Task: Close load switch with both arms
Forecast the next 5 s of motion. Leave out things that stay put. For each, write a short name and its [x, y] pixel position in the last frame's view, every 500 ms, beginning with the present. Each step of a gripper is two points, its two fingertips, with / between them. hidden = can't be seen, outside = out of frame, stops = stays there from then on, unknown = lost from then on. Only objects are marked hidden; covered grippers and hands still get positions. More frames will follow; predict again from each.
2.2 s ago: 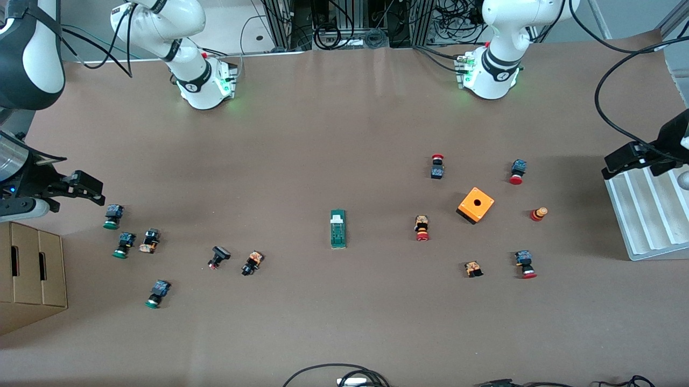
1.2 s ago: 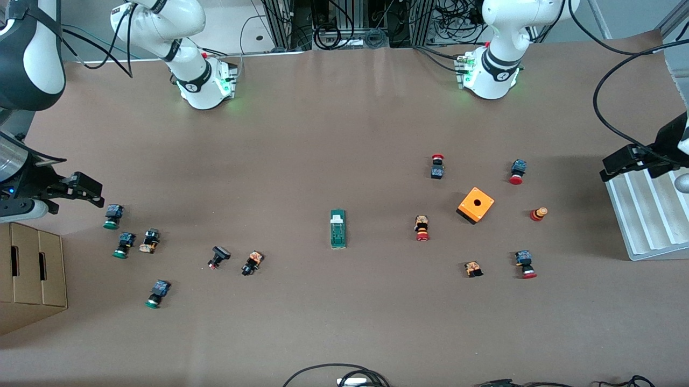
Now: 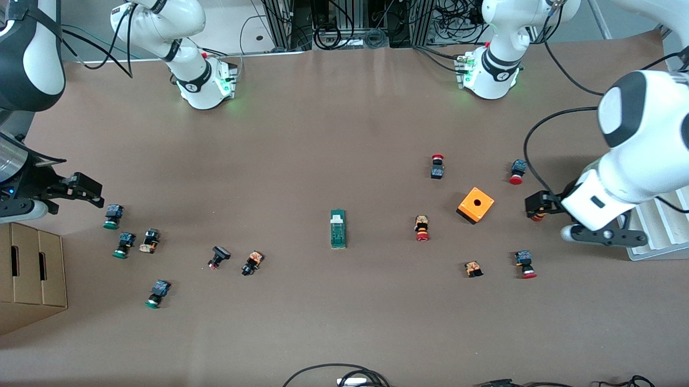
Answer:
robot's left gripper: [530, 214]/[570, 217] [489, 219]/[531, 221] [418, 207]/[458, 203] [360, 206]/[395, 200] [336, 208]/[369, 201] [316, 206]/[347, 202] [318, 211]/[348, 207] [319, 208]/[346, 206] [319, 210]/[347, 208] [324, 214]/[351, 211] [324, 216]/[350, 213]
robot's right gripper: [60, 210]/[102, 205] [59, 210]/[101, 205] [60, 211]/[101, 205] [59, 211]/[101, 205] [59, 211]/[100, 205] [59, 212]/[101, 206] [58, 212]/[99, 206] [95, 218]/[132, 212] [160, 219]/[191, 226] [231, 223]/[255, 242] [298, 221]/[314, 246]

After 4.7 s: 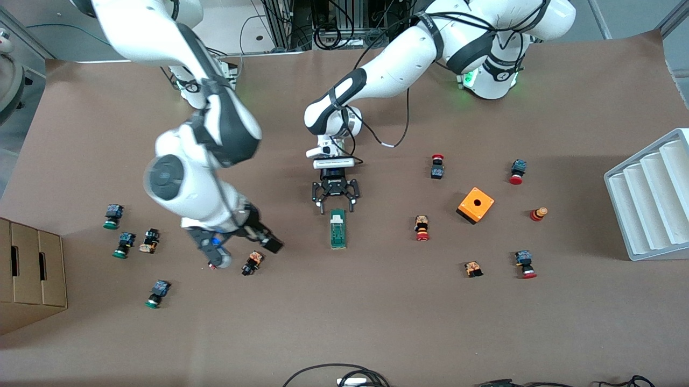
robot's right gripper: [258, 224]/[279, 246] [313, 221]/[326, 247] [330, 214]/[338, 237] [332, 214]/[338, 234] [336, 211]/[342, 230] [336, 213]/[340, 229] [337, 216]/[340, 228] stops

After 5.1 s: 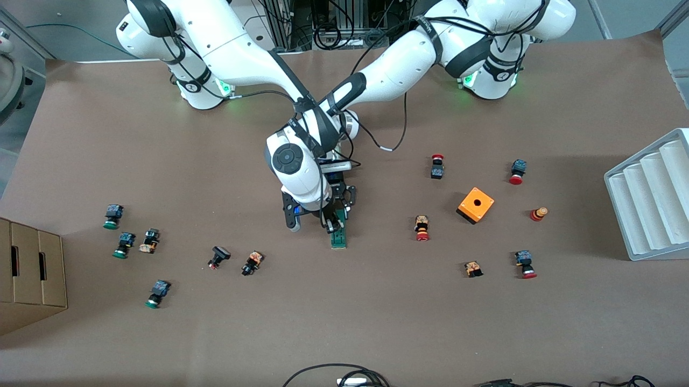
white load switch lever: [337, 221] [337, 223] [337, 225] [337, 228] [337, 232] [338, 236] [338, 244] stops
robot's right gripper: [337, 222]/[338, 227] [337, 224]/[338, 228] [337, 227]/[338, 231] [337, 229]/[338, 234] [338, 233]/[338, 237] [338, 237]/[338, 242] [337, 252]/[338, 257] [337, 259]/[338, 265] [338, 258]/[339, 266] [326, 249]/[331, 271] [246, 230]/[262, 257]

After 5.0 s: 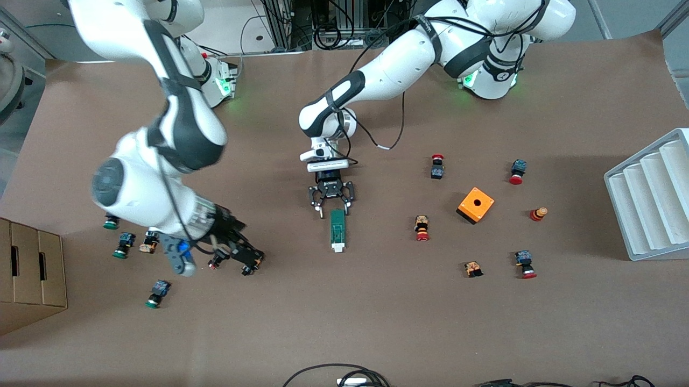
robot's left gripper: [324, 220]/[346, 216] [320, 218]/[347, 214] [323, 210]/[349, 203] [320, 201]/[347, 192] [322, 186]/[351, 176] [331, 183]/[361, 174] [344, 179]/[379, 172] [371, 183]/[411, 178] [418, 201]/[463, 203] [477, 212]/[526, 219] [552, 214]/[597, 212]
robot's right gripper: [246, 230]/[262, 257] [150, 208]/[178, 220] [87, 196]/[123, 196] [79, 192]/[117, 188] [61, 193]/[100, 188] [53, 187]/[94, 182] stops

